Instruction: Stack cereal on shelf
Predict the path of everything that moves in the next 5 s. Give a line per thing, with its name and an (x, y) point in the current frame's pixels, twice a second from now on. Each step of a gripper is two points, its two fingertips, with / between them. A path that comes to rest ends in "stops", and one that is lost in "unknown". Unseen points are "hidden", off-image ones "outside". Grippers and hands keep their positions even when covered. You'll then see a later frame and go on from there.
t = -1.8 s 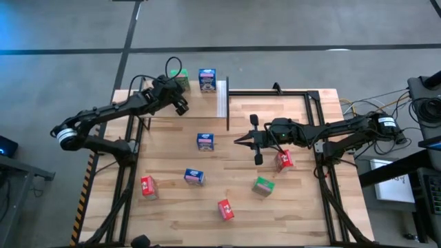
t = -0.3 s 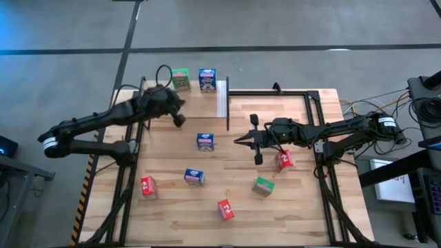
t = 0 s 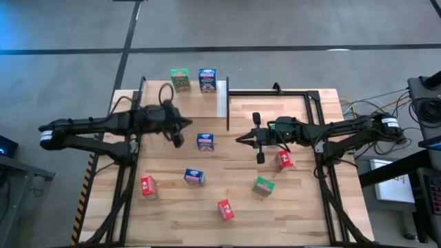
blue cereal box: (195, 178) (195, 178) (195, 178) (195, 178) (195, 178) (195, 178) (195, 178) (200, 172) (203, 132) (207, 101) (209, 103)
robot's left gripper: (192, 122)/(192, 122) (195, 152)/(195, 152) (195, 171)/(195, 174) (195, 170)/(194, 182) (193, 169)/(193, 181) (193, 170)/(192, 182) (193, 172)/(192, 181) (198, 166)/(196, 175) (204, 130)/(203, 138) (202, 96)/(202, 104) (203, 97)/(204, 104)
robot's right gripper: (235, 140)/(235, 140) (241, 144)/(241, 144) (242, 147)/(242, 147) stops

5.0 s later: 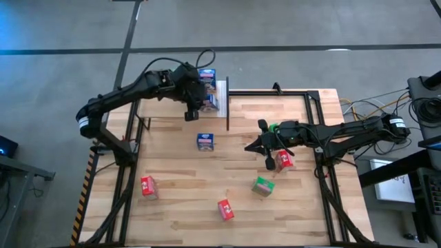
blue cereal box: (209, 103) (208, 101) (207, 96) stops
robot's left gripper: (204, 97)/(204, 105) (204, 95)/(204, 103) (205, 93)/(205, 101) (205, 90)/(206, 101) (204, 82)/(206, 95) (192, 87)/(193, 98) (191, 92)/(192, 96) (197, 93)/(197, 93) (195, 90)/(195, 90) (191, 114)/(191, 114) (194, 160)/(194, 160)

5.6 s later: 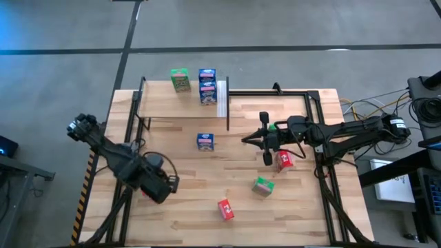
red cereal box: (150, 188) (150, 188) (150, 188) (150, 188) (152, 187) (154, 186) (164, 177) (179, 151) (180, 120) (168, 101) (161, 90)
robot's left gripper: (160, 185)/(160, 185) (148, 190)/(151, 190) (140, 185)/(154, 186) (140, 184)/(152, 184) (142, 186)/(154, 186) (145, 187)/(153, 187) (161, 178)/(168, 181) (173, 149)/(179, 154) (175, 112)/(178, 120) (164, 97)/(166, 104) (158, 87)/(161, 94)

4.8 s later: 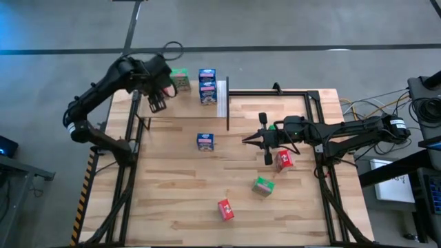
robot's left gripper: (157, 89)/(159, 96) (155, 84)/(158, 90) (154, 86)/(158, 95) (151, 78)/(157, 87) (155, 80)/(161, 88) (150, 101)/(154, 105) (152, 93)/(153, 95) (150, 91)/(152, 93) (154, 93)/(155, 95) stops

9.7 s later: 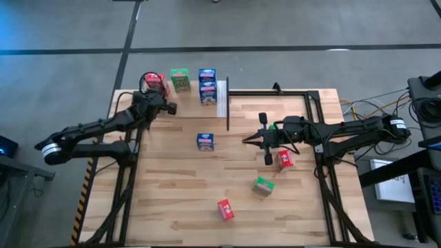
robot's left gripper: (162, 95)/(164, 95) (162, 95)/(164, 95) (163, 93)/(165, 94) (164, 93)/(166, 94) (181, 111)/(183, 113) (179, 134)/(180, 136) (168, 125)/(168, 127) (159, 120)/(160, 123) stops
robot's right gripper: (242, 142)/(242, 142) (242, 142)/(242, 142) (242, 142)/(242, 142) (242, 142)/(242, 142) (242, 142)/(242, 142) (241, 144)/(241, 143) (250, 136)/(250, 136) (268, 136)/(268, 136) (273, 136)/(281, 133) (269, 137)/(278, 134) (272, 136)/(277, 133)

